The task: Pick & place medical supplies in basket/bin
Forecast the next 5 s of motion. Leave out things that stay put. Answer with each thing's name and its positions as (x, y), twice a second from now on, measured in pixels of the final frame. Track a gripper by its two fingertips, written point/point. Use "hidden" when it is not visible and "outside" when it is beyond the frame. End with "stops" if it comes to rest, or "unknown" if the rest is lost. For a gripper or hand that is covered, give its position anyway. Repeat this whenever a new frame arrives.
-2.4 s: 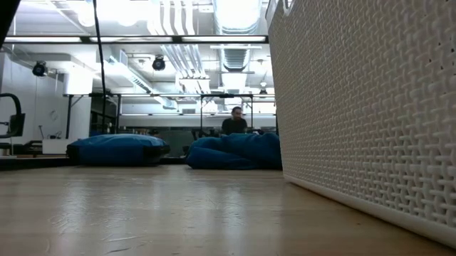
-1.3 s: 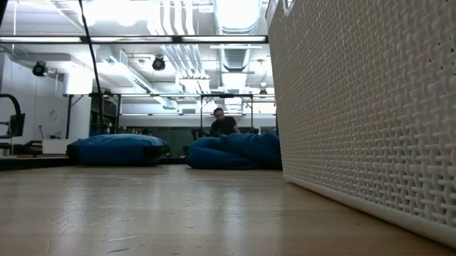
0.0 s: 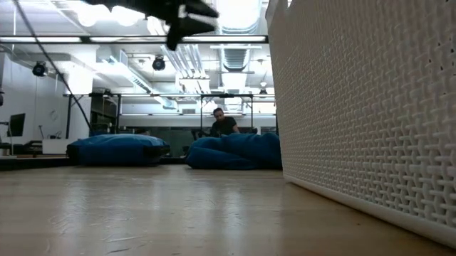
robot's left gripper: (220, 26)/(223, 15) (163, 29)/(164, 18) (133, 30)/(132, 19) (119, 35)/(115, 24) (124, 67)/(122, 58) (125, 79)/(123, 72) stops
robot's right gripper: (326, 55)/(326, 71) (326, 55)/(326, 71) (326, 55)/(326, 71) (326, 55)/(326, 71) (326, 55)/(326, 71) (326, 55)/(326, 71) (326, 55)/(326, 71) (326, 55)/(326, 71) (315, 33)/(314, 50) (273, 52)/(274, 64) (254, 81)/(260, 92)

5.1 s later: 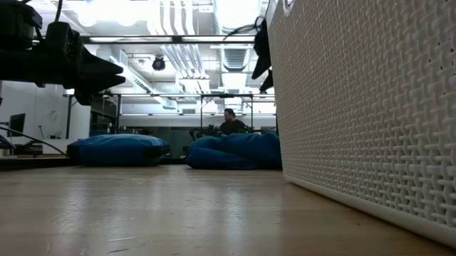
robot's right gripper: (254, 89)/(260, 99) (253, 86)/(261, 99) (249, 84)/(259, 98) (256, 88)/(273, 102) (269, 108)/(285, 110) (273, 129)/(284, 126) (268, 154)/(278, 144) (264, 163)/(275, 150) (272, 178)/(283, 165) (273, 182)/(285, 171) (275, 180)/(283, 172)

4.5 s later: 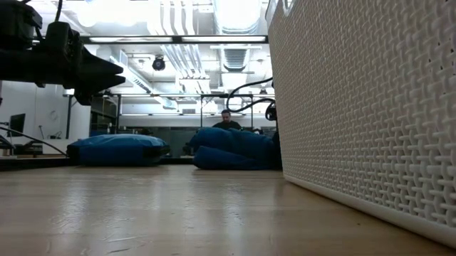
blue folded cloth: (241, 149) (241, 149) (240, 149) (234, 145) (229, 125) (231, 83) (241, 32) hidden hidden hidden hidden
robot's right gripper: (273, 182)/(285, 171) (275, 180)/(283, 172) (277, 177)/(281, 175) (271, 167)/(272, 167) (263, 126)/(264, 126) (270, 84)/(272, 84) (300, 40)/(301, 41) outside outside outside outside

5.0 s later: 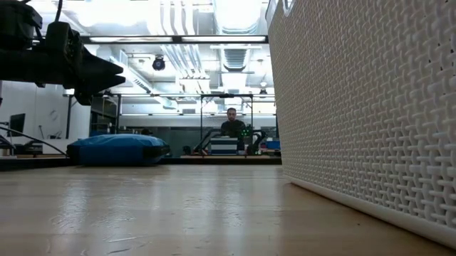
robot's right gripper: outside outside outside outside outside outside outside outside (371, 5)/(359, 29) outside/(303, 6) outside/(291, 3)

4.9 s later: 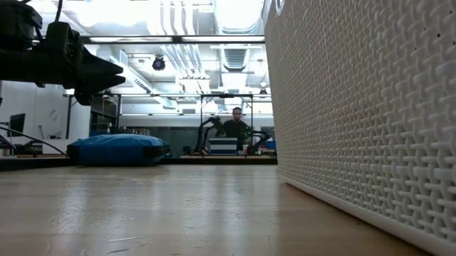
robot's right gripper: outside/(292, 2) (291, 12)/(292, 14) (322, 9)/(322, 9) (347, 38)/(347, 38) (360, 61)/(360, 61) (352, 90)/(352, 90) (349, 94)/(349, 94) stops

